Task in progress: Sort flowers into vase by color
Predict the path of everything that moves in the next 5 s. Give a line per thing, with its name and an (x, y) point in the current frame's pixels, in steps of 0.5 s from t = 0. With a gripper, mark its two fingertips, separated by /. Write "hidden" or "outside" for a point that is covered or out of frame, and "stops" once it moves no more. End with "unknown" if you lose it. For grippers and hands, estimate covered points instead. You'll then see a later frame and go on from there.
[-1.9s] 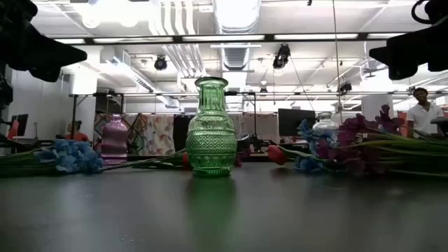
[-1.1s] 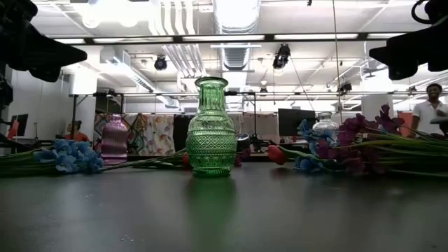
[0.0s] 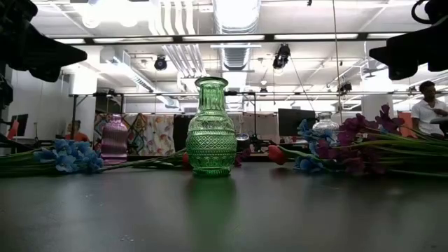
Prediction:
blue flower bunch: (53, 160) (53, 160) (53, 160) (53, 160) (53, 160) (53, 160) (53, 160) (53, 160) (53, 160) (52, 160) (56, 146)
left gripper: (86, 57)/(86, 54) (86, 57)/(86, 54) (86, 57)/(86, 54) (86, 57)/(86, 54) (89, 42)/(89, 38) outside outside outside outside outside outside
right gripper: (370, 55)/(370, 51) (370, 55)/(370, 51) (370, 55)/(370, 51) (368, 59)/(380, 39) (364, 64)/(373, 48) (361, 60)/(369, 48) (362, 51)/(368, 38) (362, 41)/(368, 29) (362, 41)/(368, 28) (362, 40)/(369, 26) (363, 36)/(371, 22)

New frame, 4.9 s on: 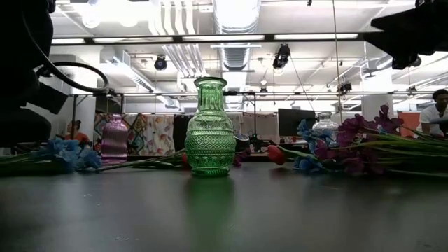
blue flower bunch: (49, 159) (84, 95) (119, 32) (178, 10) (201, 11) (209, 22) (214, 28) (225, 37) stops
left gripper: outside outside outside outside (197, 0)/(196, 0) (209, 2)/(207, 0) (217, 18)/(215, 15) (214, 33)/(216, 24) (211, 59)/(212, 39) (184, 56)/(188, 34) (163, 51)/(171, 26)
right gripper: (363, 36)/(371, 22) (364, 35)/(372, 20) (364, 33)/(374, 17) (364, 32)/(374, 14) (364, 32)/(374, 13) (364, 32)/(374, 13) (364, 32)/(374, 13) (364, 32)/(374, 13) (363, 33)/(374, 12) (359, 32)/(369, 8) (340, 26)/(352, 3)

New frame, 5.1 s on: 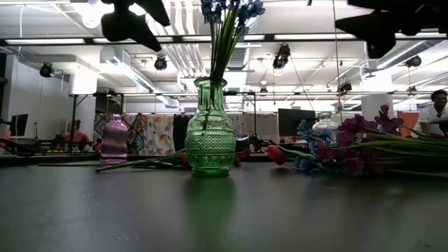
purple flower bunch: (182, 160) (182, 160) (182, 160) (182, 160) (182, 160) (182, 160) (182, 160) (182, 160) (183, 160) (182, 155) (182, 82)
left gripper: (160, 50)/(169, 24) (132, 48)/(139, 19) (104, 68)/(109, 47) (101, 90)/(104, 77) (104, 114)/(106, 106) (128, 132)/(128, 124) (153, 150)/(150, 142) (149, 158)/(145, 151) (155, 169)/(152, 166) (149, 160)/(147, 158) (155, 97)/(154, 94)
right gripper: (335, 24)/(347, 1) (336, 51)/(349, 31) (340, 60)/(354, 41) stops

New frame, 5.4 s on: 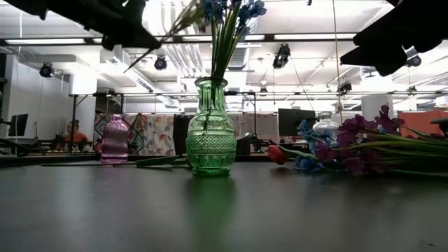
purple flower bunch: (183, 24) (172, 17) (149, 29) (143, 35) (142, 41) (146, 44) (148, 45) (144, 47) (145, 59) (148, 73) (150, 76)
left gripper: (160, 47)/(160, 43) (160, 46)/(158, 43) (136, 66)/(134, 63) (131, 68)/(128, 65) (130, 75)/(128, 72) (133, 79)/(131, 76) (136, 81)/(133, 78) (133, 81)/(131, 78) (133, 84)/(127, 82) (135, 88)/(124, 87) (136, 88)/(122, 87)
right gripper: (340, 60)/(354, 40) (340, 60)/(353, 39) (340, 59)/(353, 39) (340, 59)/(353, 39) (340, 58)/(352, 37) (339, 57)/(351, 35) (338, 57)/(349, 35) (338, 54)/(349, 32) stops

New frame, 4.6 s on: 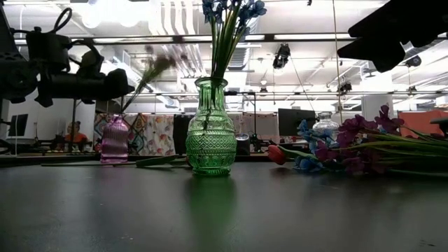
purple flower bunch: (148, 76) (150, 76) (152, 75) (153, 75) (153, 75) (152, 74) (150, 72) (142, 65) (141, 62) (140, 67) (136, 75)
left gripper: (135, 89)/(123, 88) (136, 87)/(122, 87) (137, 86)/(120, 86) (143, 87)/(126, 87) (151, 88)/(134, 88) (150, 89)/(138, 88) (147, 91)/(141, 89) (140, 87)/(130, 86) (138, 84)/(123, 84) (139, 82)/(122, 82) (138, 78)/(121, 78)

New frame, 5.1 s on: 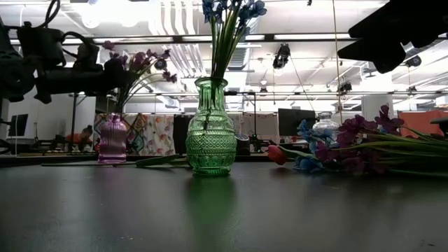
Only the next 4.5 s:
left gripper: (138, 76)/(121, 77) (137, 62)/(120, 63) (134, 45)/(118, 47) (132, 21)/(118, 24) outside outside outside outside outside (87, 61)/(112, 59)
right gripper: (337, 54)/(349, 32) (337, 54)/(349, 32) (337, 54)/(349, 32) (338, 54)/(349, 32) (343, 51)/(351, 30) (363, 32)/(369, 17) (384, 13)/(387, 4) outside outside outside

